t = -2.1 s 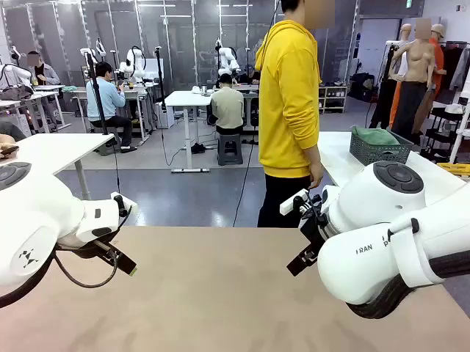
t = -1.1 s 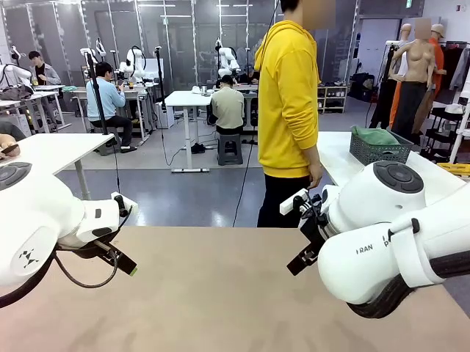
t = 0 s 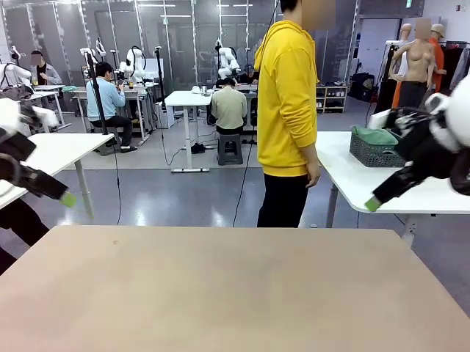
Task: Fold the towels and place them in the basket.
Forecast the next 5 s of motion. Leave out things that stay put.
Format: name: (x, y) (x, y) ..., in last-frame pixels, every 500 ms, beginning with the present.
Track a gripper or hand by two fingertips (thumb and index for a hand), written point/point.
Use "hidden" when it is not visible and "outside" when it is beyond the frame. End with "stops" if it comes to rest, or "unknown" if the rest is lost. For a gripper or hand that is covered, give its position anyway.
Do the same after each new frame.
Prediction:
dark gray plastic basket: (380, 149) (380, 149) (380, 149) (380, 149) (380, 149) (376, 149) (365, 148) (351, 133) (367, 109) (367, 101) (367, 98)
light green towel: (376, 137) (376, 137) (376, 137) (376, 137) (376, 137) (374, 137) (365, 136) (346, 126) (355, 115) (354, 125) (356, 141)
hand on the left: (317, 181)/(308, 187) (313, 177)/(303, 183) (305, 173)/(297, 179) (309, 177)/(300, 183) (319, 172)/(311, 177) (352, 157)/(348, 163) (372, 144)/(370, 151) (359, 128)/(357, 136) (372, 103)/(373, 111) (374, 93)/(378, 99) (374, 87)/(376, 94)
robot's left gripper: (71, 202)/(46, 193) (2, 183)/outside outside outside outside outside outside outside outside (1, 118)/outside (2, 118)/outside
robot's right gripper: (396, 196)/(372, 207) (455, 190)/(428, 201) outside/(449, 183) outside/(452, 142) outside/(451, 143) outside/(452, 142) outside/(452, 142) outside/(452, 142) outside/(444, 134) (459, 115)/(434, 131) (459, 116)/(434, 132)

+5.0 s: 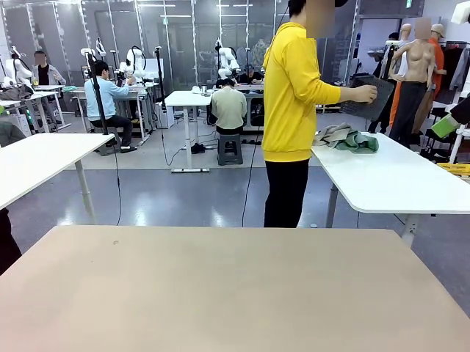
dark gray plastic basket: (367, 98) (387, 123) (407, 149) (427, 175) (429, 176) stops
light green towel: (356, 141) (356, 141) (356, 141) (356, 141) (356, 141) (356, 141) (356, 141) (356, 140) (360, 110) (338, 114) (250, 188)
hand on the left: (374, 87)/(376, 94) (341, 124)/(340, 131) (309, 161)/(304, 168) (276, 198)/(267, 205) (299, 195)/(288, 203) (321, 193)/(309, 200) (322, 190)/(311, 197) (307, 191)/(296, 198) (296, 194)/(285, 200) (330, 100)/(336, 112) (239, 178)/(238, 187)
hand on the right: outside outside outside (389, 155)/(405, 154) (365, 146)/(376, 145) (340, 138)/(347, 136) (336, 138)/(342, 132) (348, 132)/(354, 132) (356, 86)/(362, 81) (330, 90)/(337, 85) (275, 140)/(268, 145)

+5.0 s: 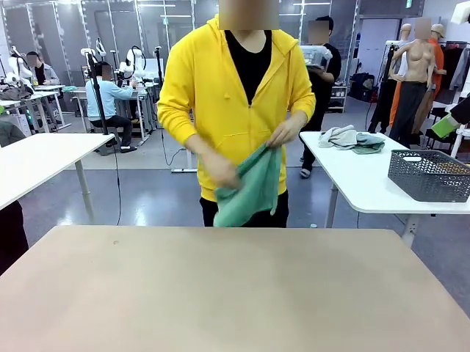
light green towel: (250, 188) (232, 198) (206, 269) (208, 303) (209, 291) stops
hand on the left: (239, 178)/(238, 187) (189, 169)/(190, 175) (145, 175)/(133, 192) (167, 246)/(162, 260) (174, 237)/(169, 250) (192, 233)/(186, 244) (209, 228)/(203, 238) (253, 207)/(246, 216) (297, 187)/(290, 195) (307, 167)/(301, 175) (308, 152)/(304, 159)
hand on the right: (275, 140)/(268, 145) (272, 176)/(267, 184) (288, 181)/(284, 195) (264, 256)/(269, 266) (266, 246)/(276, 251) (280, 220)/(286, 226) (293, 193)/(296, 202) outside outside outside (316, 114)/(322, 117)
robot's left gripper: (2, 118)/outside (2, 118)/outside (2, 118)/outside (2, 118)/outside (2, 118)/outside (2, 118)/outside (11, 129)/outside (28, 200)/(25, 168) (50, 261)/(59, 221) (60, 273)/(72, 232) (60, 274)/(72, 233)
robot's right gripper: (459, 116)/(434, 132) (459, 116)/(434, 132) (459, 116)/(434, 132) (459, 116)/(434, 132) (459, 116)/(434, 132) (459, 116)/(434, 132) (438, 124)/(421, 147) (389, 165)/(392, 201) (340, 212)/(348, 254) (336, 223)/(343, 263) (335, 223)/(342, 264)

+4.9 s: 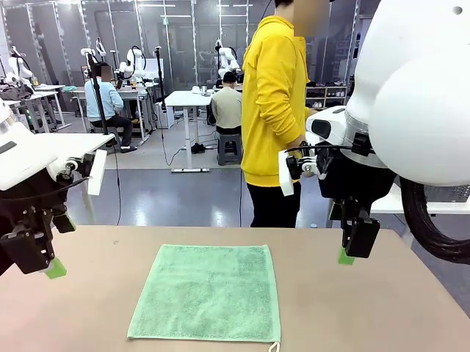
beige towel: hidden hidden hidden hidden (347, 138) (370, 135) (351, 162) (346, 160) (349, 160) stops
hand on the left: (308, 152)/(304, 159) outside outside outside (372, 105)/(373, 114) (370, 113)/(369, 122) (339, 156)/(335, 163) (355, 152)/(352, 160) (374, 154)/(369, 162) (375, 158)/(373, 167) (372, 163)/(377, 171)
hand on the right: (316, 114)/(322, 117) outside outside outside (349, 98)/(354, 102) (348, 93)/(353, 98) outside outside outside outside (348, 142)/(353, 145)
robot's left gripper: (60, 273)/(71, 231) (73, 299)/(91, 258) (100, 335)/(117, 295) (122, 336)/(136, 299) (124, 351)/(136, 315) (132, 348)/(142, 312) stops
robot's right gripper: (336, 222)/(343, 263) (312, 246)/(319, 286) (291, 273)/(296, 314) (281, 289)/(285, 329) (274, 299)/(277, 338) (272, 304)/(275, 342) (272, 305)/(274, 342) (271, 309)/(272, 347) (271, 320)/outside stops

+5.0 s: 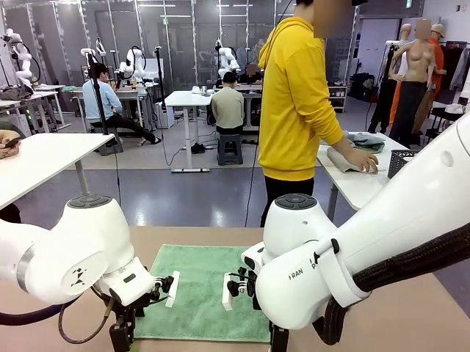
light green towel: (209, 291) (208, 293) (206, 294) (206, 296) (204, 297) (204, 295) (204, 293) (205, 291) (206, 285) (208, 279) (210, 272)
beige towel: (350, 161) (348, 154) (345, 147) (347, 155) (348, 158) (348, 159) (347, 160) hidden (380, 188) stops
hand on the left: (372, 163)/(377, 171) (355, 162)/(354, 170) (337, 161)/(331, 169) (336, 164)/(330, 173) (341, 161)/(335, 169) (349, 160)/(345, 168) (357, 164)/(356, 172) (366, 173)/(368, 180) (378, 185)/(378, 193) (378, 188)/(375, 197) (322, 190)/(313, 200)
hand on the right: (348, 142)/(353, 145) (342, 134)/(349, 138) (336, 127)/(345, 130) (348, 150)/(356, 148) (345, 158)/(350, 160) outside outside outside outside outside outside
robot's left gripper: (133, 351)/(143, 316) (137, 345)/(142, 326) (141, 334)/(142, 330) (139, 334)/(140, 332) (138, 333)/(138, 331) (138, 325)/(138, 323) (144, 307)/(144, 305) (144, 307)/(144, 305) (152, 284)/(152, 282) (160, 255)/(160, 254) (157, 254)/(157, 253)
robot's right gripper: (272, 321)/outside (272, 325)/outside (270, 327)/(270, 351) (270, 333)/(270, 338) (269, 328)/(269, 331) (264, 312)/(263, 315) (264, 305)/(264, 308) (265, 305)/(265, 308) (262, 276)/(262, 279) (261, 255)/(260, 257) (262, 244)/(262, 245)

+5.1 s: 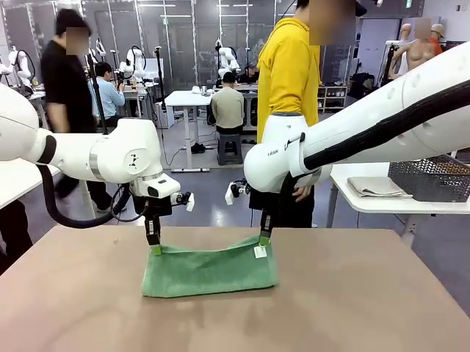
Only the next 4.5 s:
dark green towel: hidden hidden hidden hidden (359, 117) (344, 114) (336, 122) (329, 133) (326, 135) (323, 144)
hand on the left: (308, 191)/(297, 201) (328, 181)/(318, 189) (318, 187)/(307, 193) (315, 190)/(303, 196) (321, 191)/(309, 197) outside outside (341, 114)/(342, 123) (340, 128)/(339, 137) (340, 139)/(338, 147)
hand on the right: outside outside outside outside (350, 103)/(355, 100) (343, 90)/(350, 88) (337, 93)/(344, 92) (332, 101)/(339, 101) (333, 103)/(339, 103) (328, 112)/(333, 115)
robot's left gripper: (158, 253)/(158, 252) (155, 251)/(155, 249) (157, 255)/(157, 247) (159, 253)/(159, 240) (152, 260)/(149, 242) (124, 274)/(112, 260) (101, 283)/(87, 269) stops
robot's right gripper: (263, 242)/(263, 244) (264, 244)/(264, 245) (264, 238)/(262, 247) (267, 233)/(263, 246) (273, 227)/(260, 244) (279, 249)/(255, 259) (276, 256)/(249, 262) (276, 257)/(249, 263) (279, 264)/(250, 265) (278, 266)/(249, 266)

